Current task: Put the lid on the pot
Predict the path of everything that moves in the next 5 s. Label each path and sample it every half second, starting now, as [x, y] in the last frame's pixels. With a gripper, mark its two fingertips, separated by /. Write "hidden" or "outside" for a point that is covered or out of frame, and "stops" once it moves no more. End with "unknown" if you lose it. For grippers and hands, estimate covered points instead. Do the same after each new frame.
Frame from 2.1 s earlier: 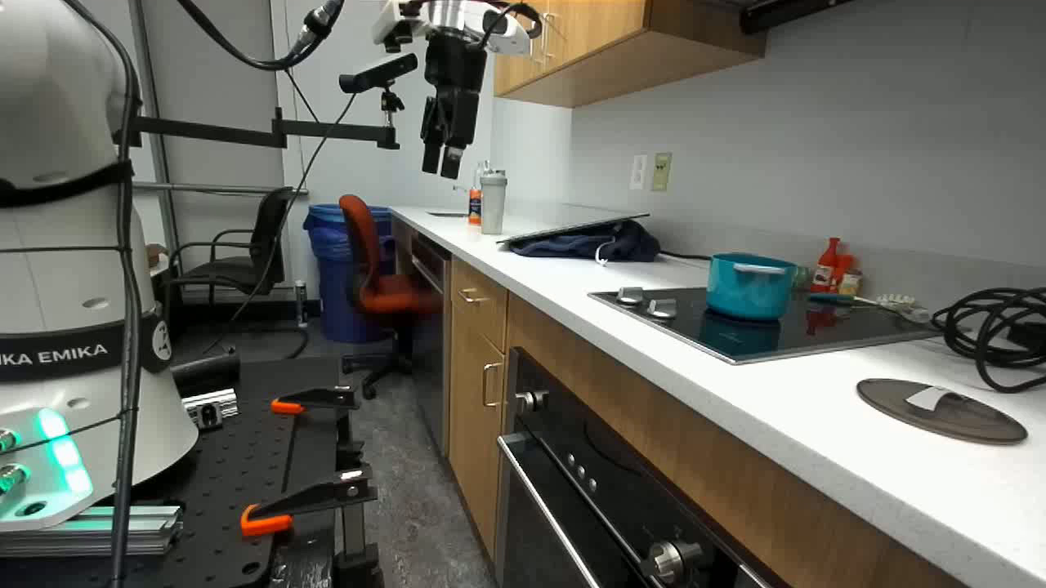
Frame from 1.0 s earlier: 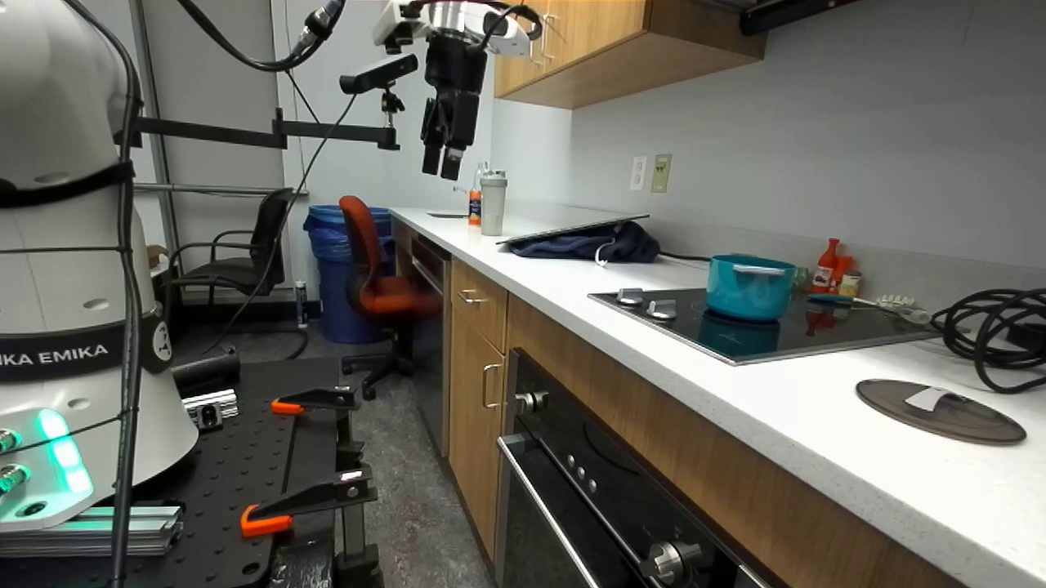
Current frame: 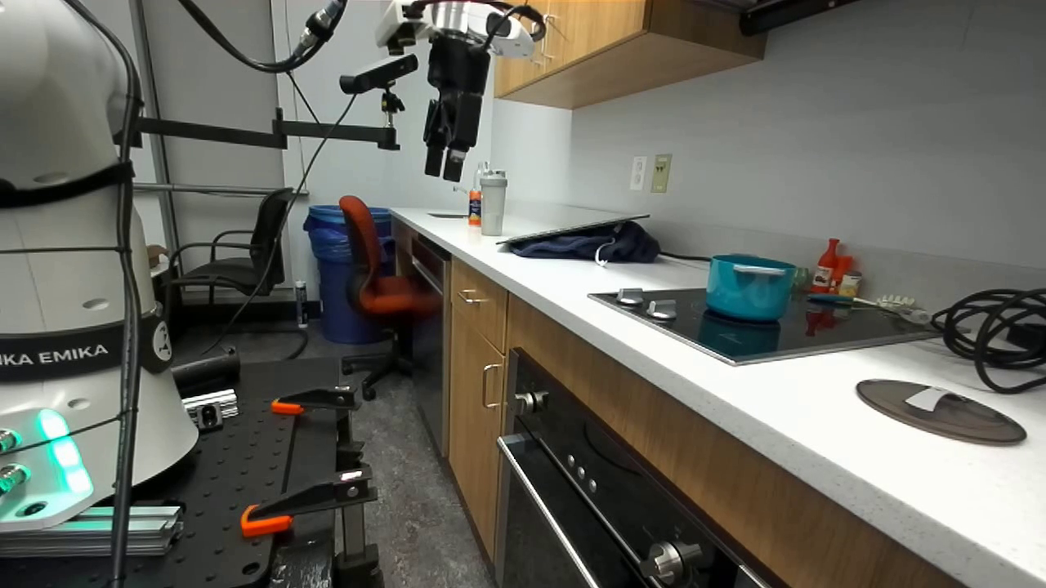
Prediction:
gripper: [452, 180]/[434, 176] [483, 188]/[465, 185] [535, 196]/[515, 194] [582, 211]/[559, 208] [647, 235]/[618, 229] [711, 248]/[674, 242] [746, 256]/[706, 249] [747, 256]/[708, 250] [747, 256]/[708, 250] [756, 265]/[715, 258] [839, 294]/[785, 282]

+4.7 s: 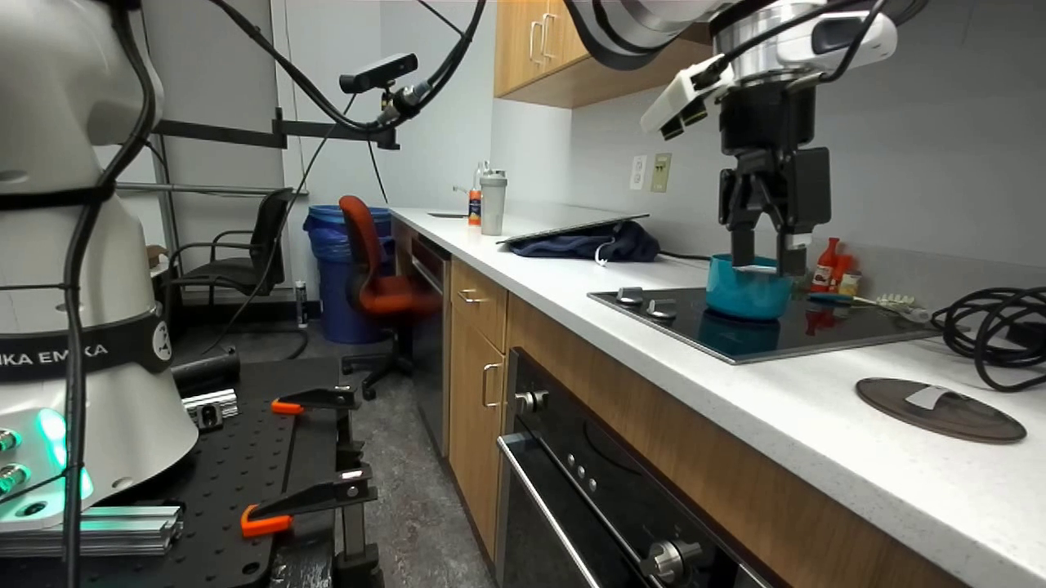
round tinted pot lid: [940, 410] [940, 410] [940, 410] [940, 410] [940, 410] [940, 410] [937, 408] [930, 401] [921, 391] [906, 359] [883, 319]
gripper: [789, 277]/[744, 268] [875, 312]/[816, 298] [923, 355]/[845, 331] [967, 371]/[871, 343] [949, 398]/[856, 364] [963, 393]/[866, 361] [948, 408]/[874, 382] [929, 397]/[911, 391] [924, 391]/[907, 385] [913, 344]/[896, 339] [885, 319]/[870, 315]

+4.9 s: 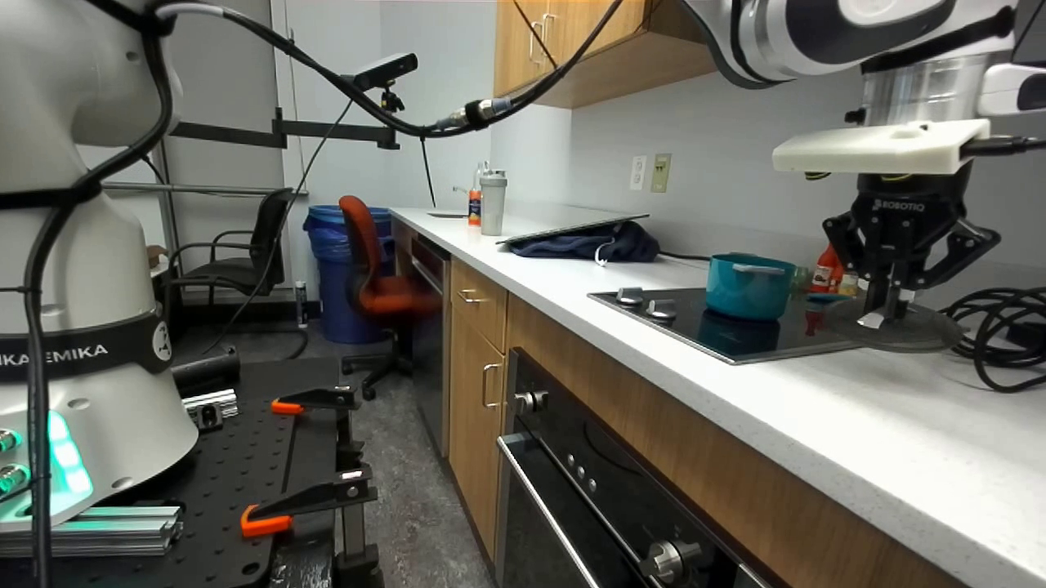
round tinted pot lid: [892, 323] [824, 289] [795, 267] [776, 249] [756, 230] [752, 228] [748, 234] [744, 242] [753, 240] [760, 247] [757, 248]
gripper: [893, 322]/[878, 317] [823, 290]/[811, 286] [784, 256]/[774, 251] [778, 235]/[767, 232] [757, 227]/[748, 224] [751, 224]/[742, 221] [748, 237]/[740, 235] [744, 241]/[736, 238] [754, 237]/[746, 235] [761, 245]/[753, 243] [759, 246]/[750, 244]

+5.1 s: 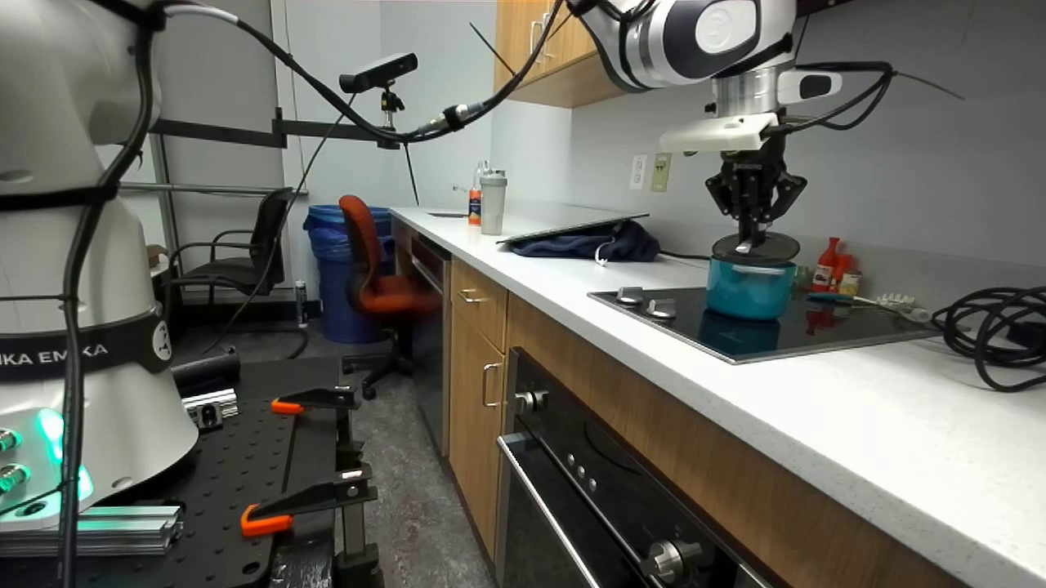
gripper: [758, 246]/[748, 244] [767, 259]/[727, 251] [780, 256]/[724, 246] [790, 256]/[732, 246] [813, 253]/[751, 244] [814, 260]/[749, 250] [804, 263]/[737, 251] [783, 264]/[716, 249] [749, 260]/[679, 244] [714, 254]/[640, 235] [698, 237]/[619, 218]

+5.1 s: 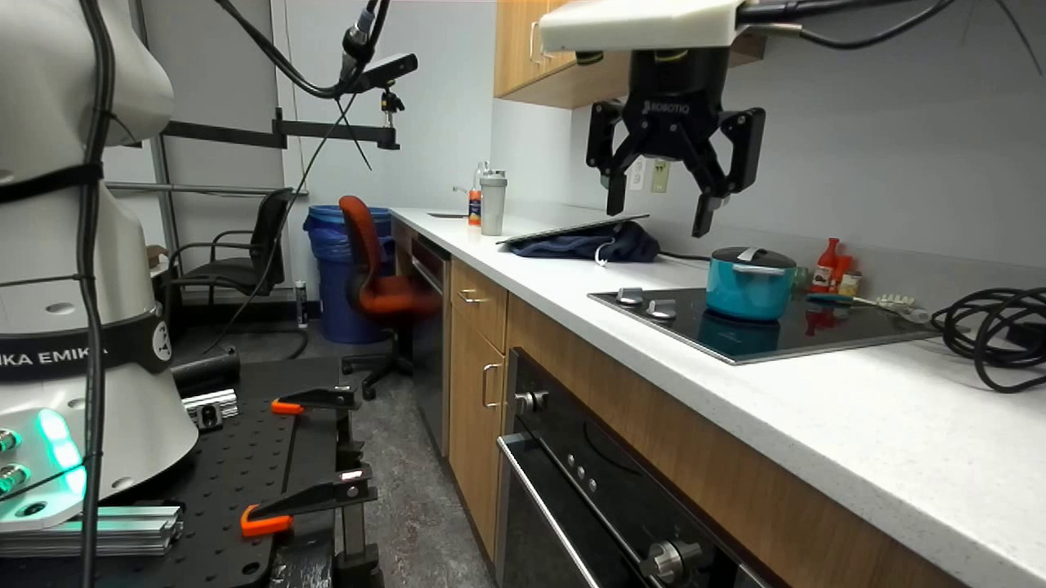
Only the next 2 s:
gripper: [697, 236]/[618, 217] [695, 233]/[612, 211] [687, 227]/[603, 201] [700, 211]/[613, 186] [706, 208]/[616, 183]

